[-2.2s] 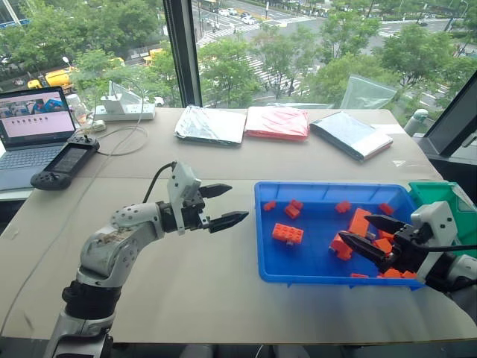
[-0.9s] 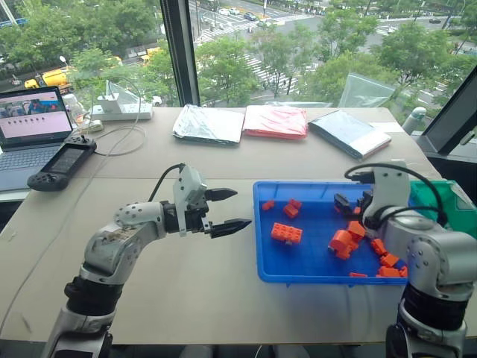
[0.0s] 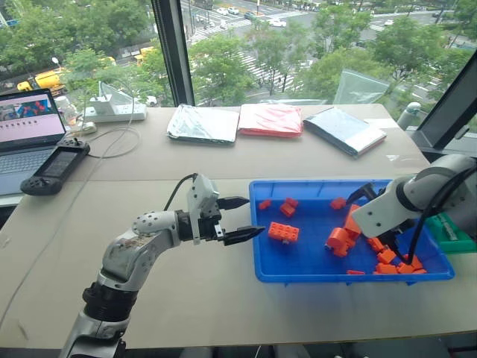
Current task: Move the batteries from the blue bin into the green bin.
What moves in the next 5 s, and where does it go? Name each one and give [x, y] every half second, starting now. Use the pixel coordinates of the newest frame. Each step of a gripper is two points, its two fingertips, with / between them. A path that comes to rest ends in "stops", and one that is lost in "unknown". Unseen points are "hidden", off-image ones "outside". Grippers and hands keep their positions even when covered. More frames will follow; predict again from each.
grey battery: hidden hidden hidden hidden [361, 235] [361, 235] [361, 235] [362, 233] [379, 214] [420, 194] [445, 207]
long orange block: [354, 222] [356, 222] [362, 226] [380, 238] [397, 250] stops
left gripper: [250, 201]/[266, 227] [252, 201]/[268, 228] [252, 203]/[269, 229] [253, 205]/[269, 232] [254, 207]/[270, 234] [256, 207]/[272, 234] [256, 207]/[273, 234] [256, 208]/[272, 235] [254, 208]/[270, 235] stops
right gripper: [367, 233]/[346, 203] [362, 235]/[346, 212] [366, 240]/[355, 221] [384, 249]/[375, 229] [402, 259]/[396, 237] [378, 242]/[379, 217] [367, 241]/[370, 222] [365, 239]/[367, 226] [379, 221]/[377, 207] [412, 201]/[412, 186] [428, 199]/[439, 195]

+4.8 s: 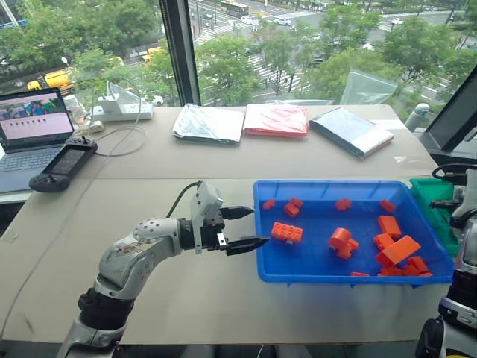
grey battery: [446, 204] [448, 216] [454, 231] hidden hidden hidden hidden hidden hidden hidden hidden
rounded orange block: [341, 239] [339, 238] [337, 238] [345, 241] [343, 240] [347, 237] [365, 224] [384, 211] [375, 218] hidden hidden
right gripper: [431, 205]/[441, 201] [425, 185]/[438, 180] [420, 161]/[435, 155] [351, 213]/[371, 187] [343, 242]/[361, 219] [338, 245]/[357, 221] [356, 231]/[373, 213] [374, 218]/[389, 205] [351, 215]/[373, 198] [330, 242]/[348, 222] [326, 250]/[341, 227]

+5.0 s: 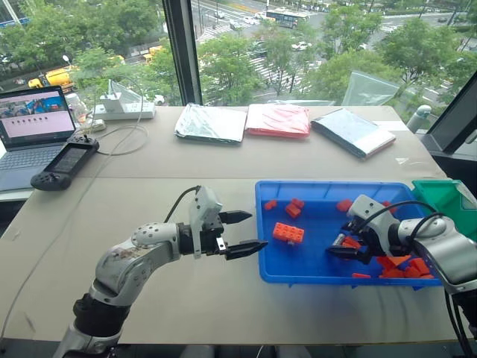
grey battery: [338, 242] [338, 241] [381, 196] [451, 204] [446, 220] hidden [446, 220] [446, 220] [446, 220] hidden hidden
orange eight-stud brick: [288, 233] [288, 233] [288, 233] [286, 232] [287, 232] [292, 234] [288, 233] [288, 233] [288, 230] [320, 204] [341, 218]
right gripper: [326, 250]/[341, 227] [327, 247]/[339, 232] [369, 197]/[380, 191] [444, 194]/[454, 186] [421, 180]/[441, 173] [312, 192]/[327, 165] [287, 246]/[289, 215] [281, 245]/[285, 222] [279, 236]/[287, 220] [299, 205]/[313, 188] [294, 221]/[309, 198]

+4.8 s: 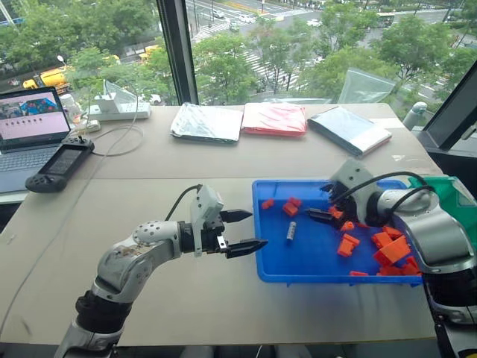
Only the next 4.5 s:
grey battery: [291, 230] [293, 231] [293, 232] [317, 209] [392, 178] [452, 202] [455, 228] hidden hidden [457, 230]
left gripper: [253, 214]/[268, 241] [250, 216]/[267, 242] [250, 216]/[266, 242] [249, 215]/[266, 242] [249, 214]/[266, 241] [250, 214]/[266, 240] [249, 213]/[265, 240] [245, 209]/[261, 236] [213, 196]/[238, 208] [190, 185]/[222, 185]
right gripper: [304, 211]/[320, 189] [279, 236]/[293, 211] [282, 238]/[293, 218] [306, 214]/[317, 201] [381, 177]/[392, 172] [442, 178]/[456, 173] [398, 190]/[421, 179] [351, 210]/[375, 189] [380, 198]/[413, 190] [379, 189]/[418, 189]

